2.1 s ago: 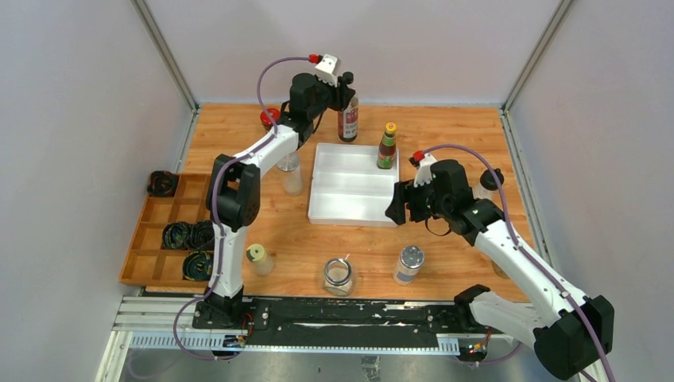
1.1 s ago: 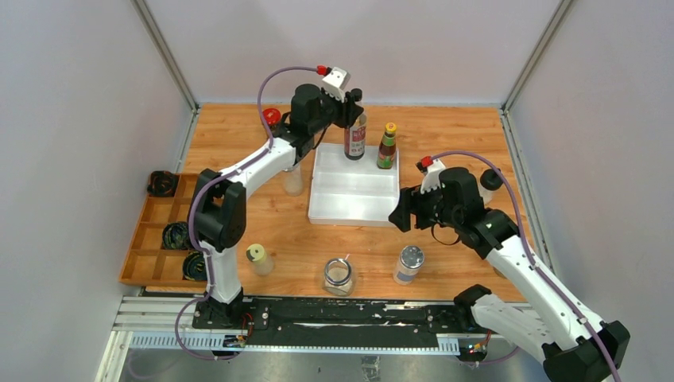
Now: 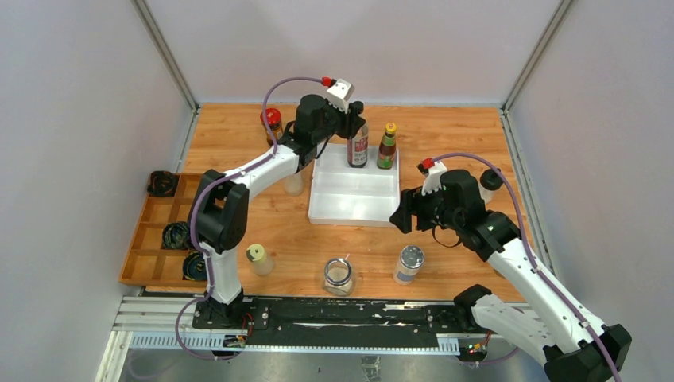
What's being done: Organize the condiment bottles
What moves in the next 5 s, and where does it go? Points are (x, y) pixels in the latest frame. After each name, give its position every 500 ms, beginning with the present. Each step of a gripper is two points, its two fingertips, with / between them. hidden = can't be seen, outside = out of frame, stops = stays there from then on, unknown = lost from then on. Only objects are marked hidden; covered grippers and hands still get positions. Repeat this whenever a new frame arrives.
robot's left gripper: (356, 115)/(365, 120) (357, 118)/(366, 123) (357, 113)/(369, 121) (355, 108)/(371, 118) (340, 104)/(360, 115) (292, 136)/(323, 146) (258, 156)/(291, 159) (255, 114)/(284, 111) (256, 117)/(283, 115) stops
robot's right gripper: (390, 219)/(410, 211) (391, 220)/(410, 213) (391, 221)/(410, 214) (390, 221)/(410, 214) (390, 221)/(410, 214) (393, 219)/(416, 211) (400, 227)/(423, 218) (398, 230)/(422, 221) (393, 229)/(417, 220) stops

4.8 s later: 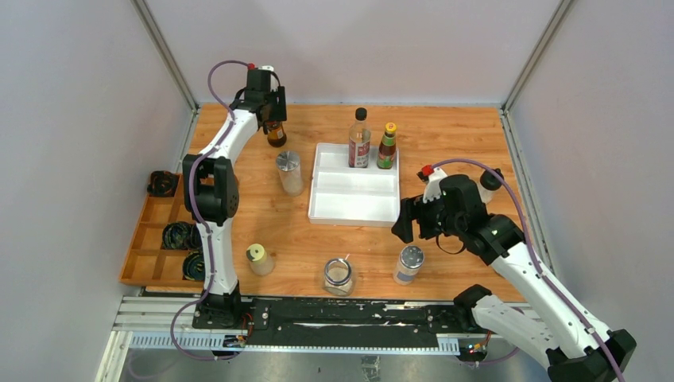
red-lidded sauce jar: (274, 128) (277, 132) (285, 123) (312, 115) (324, 125) (328, 138) (335, 145) stops
robot's left gripper: (260, 116)/(281, 114) (262, 120)/(282, 119) (263, 108)/(285, 109) (298, 90)/(320, 96) (312, 103)/(331, 112) (320, 113)/(336, 125) (328, 123)/(341, 135) (326, 121)/(339, 133) (324, 127)/(337, 138) stops

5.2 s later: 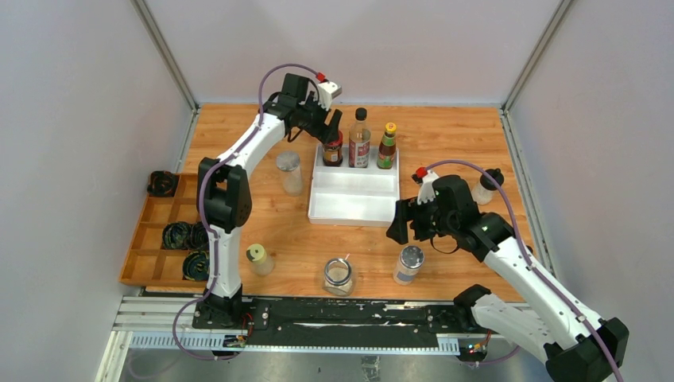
robot's left gripper: (323, 126)/(339, 138) (308, 102)/(329, 115) (284, 146)/(305, 151) (275, 169)/(298, 173) (274, 173)/(297, 177) (276, 173)/(298, 177) (279, 172)/(300, 177) (278, 174)/(300, 179) stops
robot's right gripper: (387, 233)/(409, 226) (390, 232)/(413, 224) (393, 199)/(416, 194) (397, 209)/(414, 206) (394, 211)/(400, 210) (399, 205)/(400, 205) (400, 205)/(401, 205) (400, 204)/(400, 204) (400, 202)/(401, 202) (400, 201)/(402, 201) (395, 201)/(407, 201)

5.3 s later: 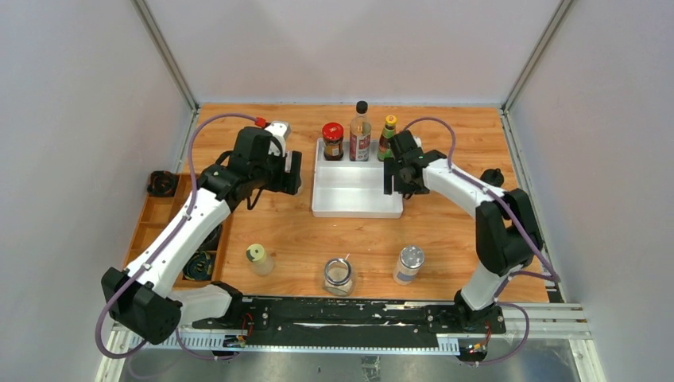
black-capped shaker of white powder: (487, 187) (487, 187) (487, 187) (487, 187) (487, 187) (487, 185) (487, 183) (486, 181) (484, 180) (479, 172) (456, 166)
robot's left gripper: (273, 176)/(300, 182) (265, 152)/(298, 157) (254, 152)/(286, 155) (261, 159)/(292, 161) stops
robot's right gripper: (391, 192)/(415, 192) (435, 163)/(465, 165) (474, 177)/(509, 186) (474, 179)/(505, 191) (475, 179)/(499, 188) (480, 180)/(500, 188) (476, 176)/(502, 187) (481, 165)/(504, 174) (482, 166)/(502, 173) (481, 161)/(500, 169) (453, 148)/(474, 152)

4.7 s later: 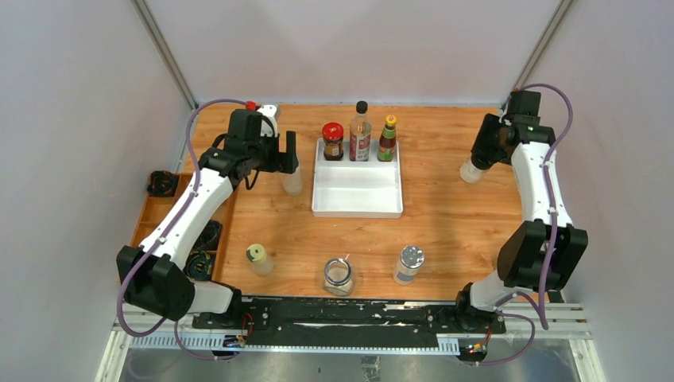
black-capped shaker of white powder: (476, 166) (439, 167) (403, 168) (391, 163) (387, 167) stops
robot's right gripper: (474, 151)/(495, 158) (431, 149)/(452, 150) (396, 155)/(417, 151) (384, 151)/(404, 147) (379, 157)/(398, 153) (377, 158)/(395, 154) (375, 159)/(396, 154) (374, 161)/(401, 156) (392, 147)/(423, 143) (395, 163)/(426, 158) (396, 165)/(426, 160)

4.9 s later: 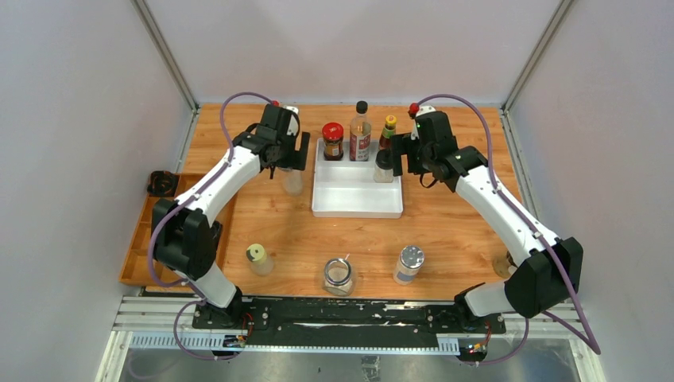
silver-lidded shaker of beige grains: (290, 173) (290, 173) (296, 160) (322, 150) (349, 155) (354, 159) (356, 160) stops
robot's left gripper: (274, 159)/(302, 163) (277, 157)/(300, 161) (279, 141)/(304, 146) (307, 125)/(332, 134) (340, 131)/(363, 142) (346, 136)/(367, 147) (350, 141)/(371, 152) (352, 142)/(372, 152) (352, 143)/(373, 154) (350, 141)/(374, 153) (332, 158)/(359, 171)
robot's right gripper: (395, 165)/(425, 160) (397, 168)/(427, 163) (399, 167)/(429, 163) (405, 166)/(436, 162) (415, 164)/(446, 161) (419, 172)/(450, 169) (420, 176)/(450, 174) stops

